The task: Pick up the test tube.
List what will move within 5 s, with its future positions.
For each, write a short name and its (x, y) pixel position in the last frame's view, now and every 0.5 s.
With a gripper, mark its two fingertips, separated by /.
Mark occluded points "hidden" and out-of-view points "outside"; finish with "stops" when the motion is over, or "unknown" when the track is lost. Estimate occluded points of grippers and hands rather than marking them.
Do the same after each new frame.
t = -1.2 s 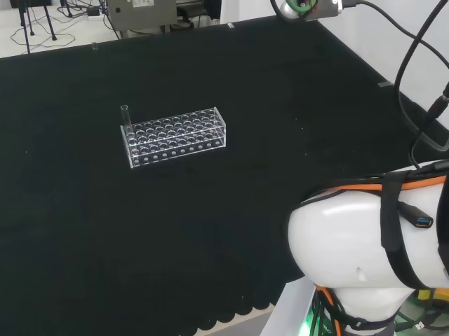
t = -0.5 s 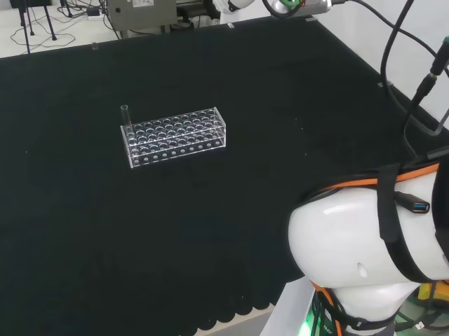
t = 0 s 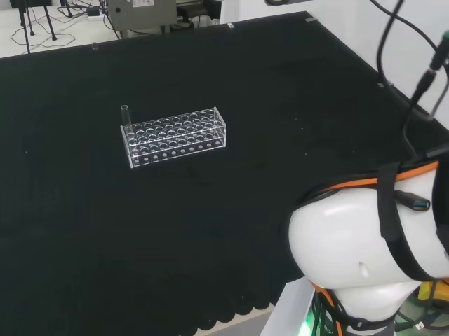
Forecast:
white two-finger gripper: outside (184, 12)/(180, 1) (161, 23)/(157, 6) (145, 43)/(140, 17) (139, 62)/(134, 37) (134, 80)/(129, 58) (129, 100)/(125, 80) (126, 116)/(123, 97) (125, 121)/(122, 102) stops

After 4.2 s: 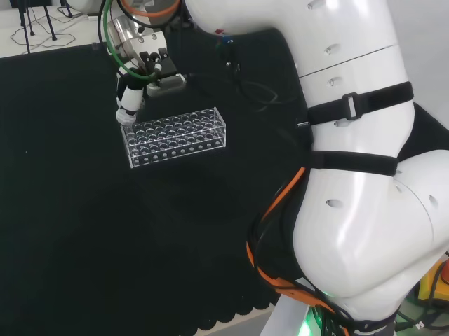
clear glass test tube: (128, 127) (128, 127) (128, 127) (128, 128) (130, 128) (130, 128) (129, 127) (130, 123) (131, 115) (130, 102) (128, 92)
white two-finger gripper: (125, 122)/(123, 103) (125, 122)/(122, 103) (124, 122)/(122, 104) (125, 122)/(123, 105) (129, 122)/(126, 107) (130, 121)/(127, 108) (128, 117)/(126, 108) (129, 111)/(127, 103) (130, 101)/(127, 93) (130, 86)/(127, 78) (128, 76)/(126, 68)

